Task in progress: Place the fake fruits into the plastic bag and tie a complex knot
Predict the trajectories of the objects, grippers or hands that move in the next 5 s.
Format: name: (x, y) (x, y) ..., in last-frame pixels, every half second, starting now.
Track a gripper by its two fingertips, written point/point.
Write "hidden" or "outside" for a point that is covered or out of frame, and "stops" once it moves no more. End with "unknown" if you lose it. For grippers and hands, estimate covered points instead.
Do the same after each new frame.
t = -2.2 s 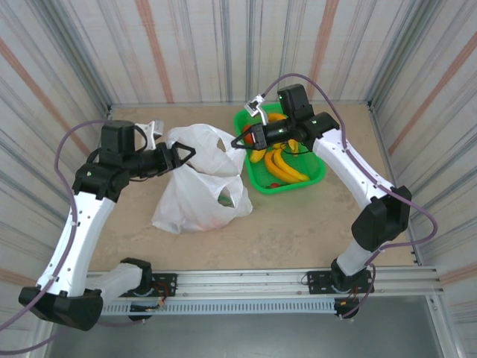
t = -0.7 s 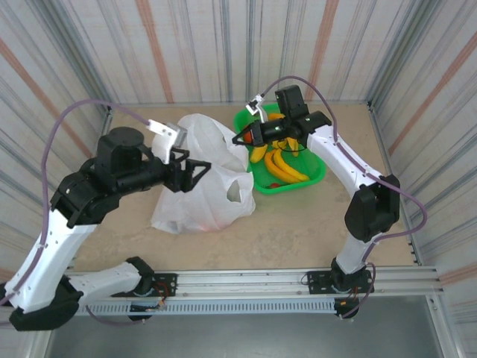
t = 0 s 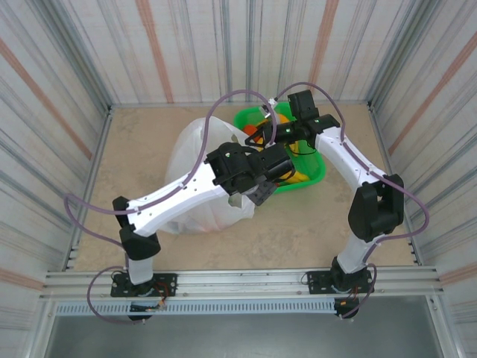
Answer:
white plastic bag: (207, 179) (207, 179) (208, 177) (208, 176) (211, 174) (220, 172) (237, 169) (255, 166) (250, 165) (246, 165) (242, 164)
green plastic basket: (279, 148) (279, 148) (279, 148) (279, 148) (279, 148) (281, 147) (284, 145) (287, 142) stops
robot's left gripper: (241, 168)/(261, 188) (244, 171)/(266, 189) (241, 171)/(259, 187) (246, 176)/(246, 176) (218, 147)/(218, 147) (164, 122)/(164, 122) (179, 118)/(179, 118) (200, 113)/(200, 113) (200, 128)/(200, 128) (200, 126)/(200, 126) (203, 123)/(203, 123)
robot's right gripper: (246, 143)/(246, 143) (246, 146)/(246, 146) (246, 145)/(246, 145) (249, 143)/(249, 143) (249, 122)/(249, 122) (261, 86)/(261, 86) (298, 98)/(298, 98) (320, 86)/(320, 86) (302, 104)/(301, 107) (315, 103)/(320, 107) (226, 146)/(228, 125)

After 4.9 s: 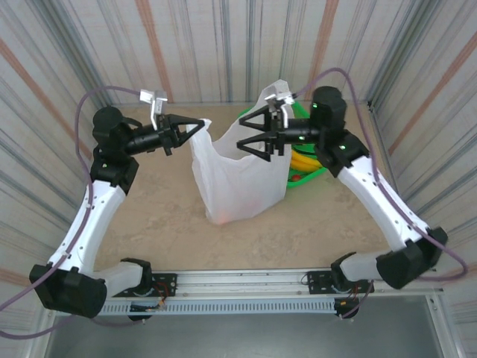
robot's left gripper: (202, 123)/(202, 123) (209, 124)/(209, 124) (201, 113)/(205, 127) (189, 131)/(199, 147) (213, 142)/(216, 147) (218, 145)/(219, 146) (220, 147)/(220, 147) (222, 158)/(223, 160) (221, 165)/(222, 167) (197, 123)/(208, 146) (219, 127)/(222, 135)
robot's right gripper: (239, 145)/(241, 123) (205, 146)/(205, 130) (199, 138)/(199, 138) (200, 135)/(200, 135) (200, 132)/(200, 131) (208, 126)/(209, 114) (202, 118)/(202, 118) stops

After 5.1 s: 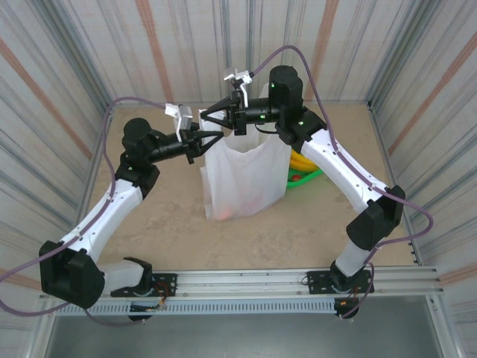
white plastic bag: (245, 162) (246, 160) (242, 160) (238, 159) (236, 159) (233, 161) (230, 165) stops
robot's left gripper: (221, 130)/(222, 134) (225, 154)/(226, 155) (221, 155)/(221, 155) (216, 149)/(216, 149) (214, 147)/(214, 147) (195, 137)/(201, 147) (179, 132)/(192, 147) (260, 122)/(275, 143) (246, 95)/(263, 112) (259, 99)/(275, 113) (264, 103)/(271, 109)
robot's right gripper: (202, 116)/(202, 116) (203, 113)/(203, 113) (231, 99)/(233, 90) (301, 89)/(308, 82) (278, 99)/(281, 97) (270, 94)/(270, 94) (263, 113)/(263, 113) (263, 123)/(263, 123) (263, 126)/(263, 126) stops

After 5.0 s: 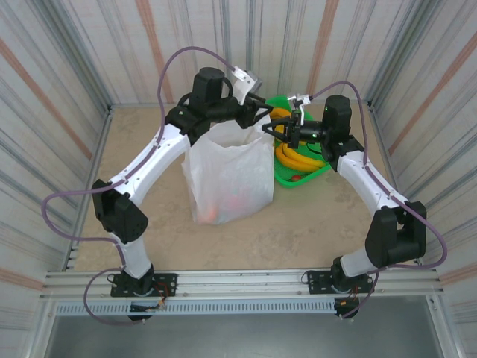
white plastic bag: (230, 167) (230, 167) (228, 172) (226, 175) (227, 179) (227, 183) (227, 183) stops
robot's left gripper: (264, 103)/(271, 109) (268, 109)/(268, 109) (264, 106)/(264, 106) (264, 106)/(264, 107) (259, 102)/(259, 102) (244, 96)/(249, 109) (252, 107)/(255, 118) (254, 113)/(254, 113) (255, 109)/(255, 109) (253, 108)/(253, 108) (247, 102)/(247, 102)
robot's right gripper: (262, 128)/(262, 128) (262, 127)/(263, 125) (274, 130)/(280, 112) (253, 126)/(253, 105) (245, 127)/(245, 126) (246, 133)/(246, 133) (246, 133)/(246, 133) (248, 137)/(249, 123) (239, 132)/(240, 124) (240, 136)/(240, 136) (241, 145)/(241, 145)

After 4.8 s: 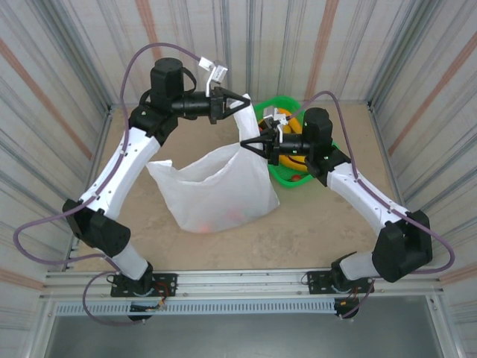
white plastic bag: (221, 184) (227, 186) (228, 181) (229, 178) (230, 179) (231, 179) (233, 181) (235, 184) (238, 188) stops
robot's left gripper: (247, 102)/(247, 102) (238, 90)/(242, 96) (164, 115)/(179, 132) (148, 158)/(171, 175) (171, 159)/(187, 170) (191, 150)/(199, 165) (204, 154)/(206, 159) (209, 163)/(209, 164) (231, 178)/(231, 178) (238, 182)/(238, 182) (238, 180)/(238, 180)
robot's right gripper: (241, 144)/(241, 143) (245, 148)/(245, 148) (255, 141)/(255, 141) (256, 139)/(256, 139) (256, 140)/(256, 140) (255, 141)/(255, 141) (255, 142)/(255, 142) (259, 146)/(259, 146) (253, 158)/(253, 158) (245, 167)/(245, 167) (245, 172)/(245, 164)

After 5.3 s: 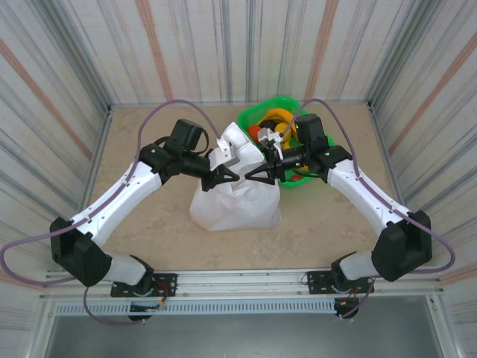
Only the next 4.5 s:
robot's left gripper: (238, 179)/(238, 179) (237, 178)/(237, 179) (236, 178)/(236, 178) (228, 160)/(232, 177) (212, 149)/(219, 167) (224, 167)/(226, 172) (223, 171)/(224, 172) (223, 173)/(223, 173) (222, 170)/(222, 172) (206, 138)/(214, 146)
robot's right gripper: (246, 177)/(245, 163) (245, 174)/(244, 159) (244, 166)/(244, 166) (243, 166)/(243, 166) (243, 166)/(243, 166) (243, 166)/(243, 166) (243, 173)/(243, 164) (242, 172)/(242, 163) (241, 167)/(241, 167) (239, 168)/(239, 168)

